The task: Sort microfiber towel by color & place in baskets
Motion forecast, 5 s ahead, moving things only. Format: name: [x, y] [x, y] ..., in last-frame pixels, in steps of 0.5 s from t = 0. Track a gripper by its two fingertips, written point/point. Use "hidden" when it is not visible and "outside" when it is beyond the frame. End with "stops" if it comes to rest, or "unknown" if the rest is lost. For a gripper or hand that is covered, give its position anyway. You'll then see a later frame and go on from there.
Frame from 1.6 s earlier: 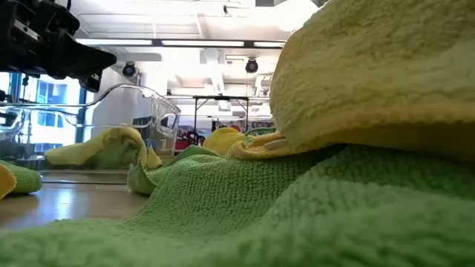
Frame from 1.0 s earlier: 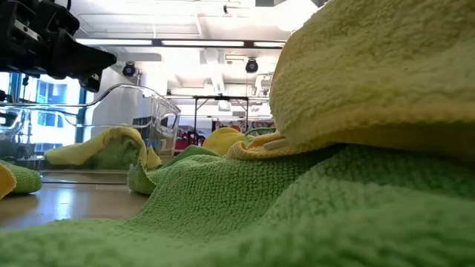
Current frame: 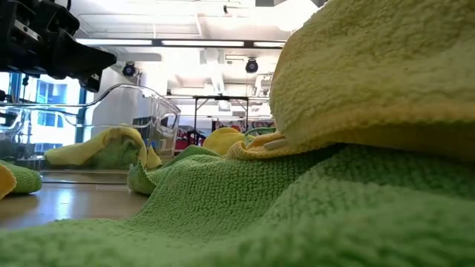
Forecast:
robot's right gripper: [375, 76]/[375, 76] [375, 76]/[375, 76] [375, 76]/[375, 76] [375, 76]/[375, 76] [374, 74]/[374, 74] outside [322, 13]/[322, 13] [366, 69]/[366, 69] [423, 125]/[422, 121] [439, 179]/[434, 172] [411, 194]/[420, 192]

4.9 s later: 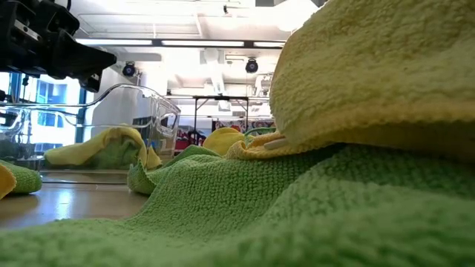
robot's right gripper: [404, 183]/[411, 181] [410, 189]/[417, 188] [406, 140]/[407, 140] [406, 2]/[406, 2] outside outside outside outside outside outside [395, 26]/[396, 28]

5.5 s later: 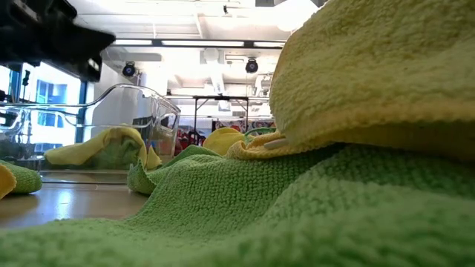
green microfiber towel: [13, 178] [13, 178] [13, 178] [13, 178] [14, 178] [15, 177] [16, 177] [16, 155] [28, 68] [101, 59] [108, 57]
robot's left gripper: [115, 37]/[114, 37] outside outside outside outside outside outside outside outside outside outside
robot's right gripper: [357, 47]/[357, 47] [315, 38]/[315, 38] [329, 17]/[329, 17] [369, 21]/[369, 21] [378, 25]/[378, 25] [379, 27]/[379, 27] [379, 27]/[379, 27] [377, 28]/[377, 28] [377, 28]/[377, 28] [373, 30]/[373, 30] [361, 37]/[361, 37]

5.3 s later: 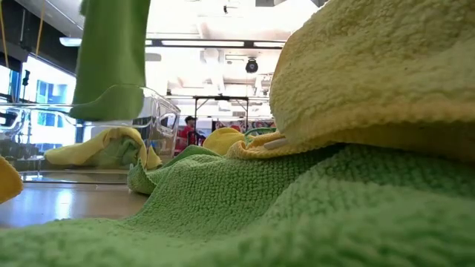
green microfiber towel: [111, 56] [89, 83] [71, 117] [64, 148] [65, 158] [68, 151] stops
yellow microfiber towel: [226, 145] [226, 145] [226, 145] [226, 145] [226, 145] [226, 145] [226, 145] [226, 145] [226, 145] [235, 134] [251, 115]
robot's left gripper: outside [91, 8]/[91, 8] [81, 67]/[81, 67] [64, 130]/[64, 130] [68, 164]/[81, 166] [85, 131]/[100, 129] [56, 118]/[72, 118] [72, 106]/[77, 103] [95, 63]/[94, 57] [96, 39]/[93, 31] [96, 38]/[92, 30]
robot's right gripper: [354, 41]/[354, 41] [351, 43]/[351, 43] [351, 43]/[351, 43] [351, 43]/[351, 43] [351, 43]/[351, 43] [352, 44]/[352, 44] [351, 45]/[351, 45] [322, 42]/[322, 43] [260, 96]/[269, 100] [246, 140]/[257, 140] [255, 151]/[256, 151]

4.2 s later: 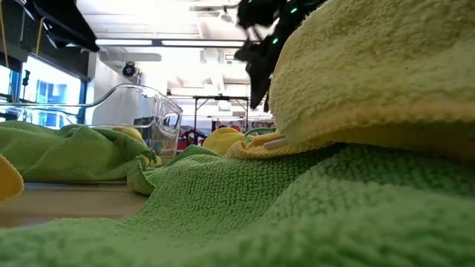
yellow microfiber towel: [226, 145] [242, 126] [258, 108] [267, 96] hidden hidden hidden hidden hidden hidden hidden
robot's left gripper: [98, 49]/[96, 41] [96, 38]/[92, 30] [96, 39]/[93, 30] [96, 39]/[93, 30] [99, 45]/[97, 37] [105, 40]/[104, 30] [109, 37]/[108, 27] [110, 37]/[109, 27] [110, 37]/[109, 27] [110, 37]/[109, 27] [140, 24]/[140, 14]
robot's right gripper: [253, 117]/[265, 119] [249, 155]/[258, 155] [260, 128]/[260, 128] [306, 30]/[306, 30] outside outside outside outside outside outside outside

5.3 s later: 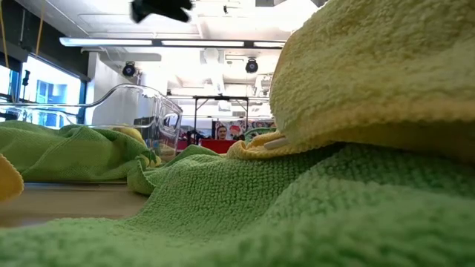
green microfiber towel: [194, 165] [194, 165] [194, 166] [210, 115] [225, 65] [171, 41] [100, 47] [82, 73] [81, 104] [77, 123] [76, 129]
robot's left gripper: [191, 20]/[194, 11] [259, 82]/[264, 76] [262, 162]/[265, 163] [261, 141]/[261, 141] [243, 10]/[243, 10] outside outside outside [101, 70]/[101, 70] [89, 130]/[89, 130] [77, 155]/[81, 154]
robot's right gripper: outside [449, 7]/[453, 17] [449, 7]/[452, 17] [440, 5]/[443, 15] [427, 1]/[431, 11] [398, 15]/[405, 23] [346, 20]/[354, 28] [333, 27]/[342, 34] [321, 27]/[330, 34] stops

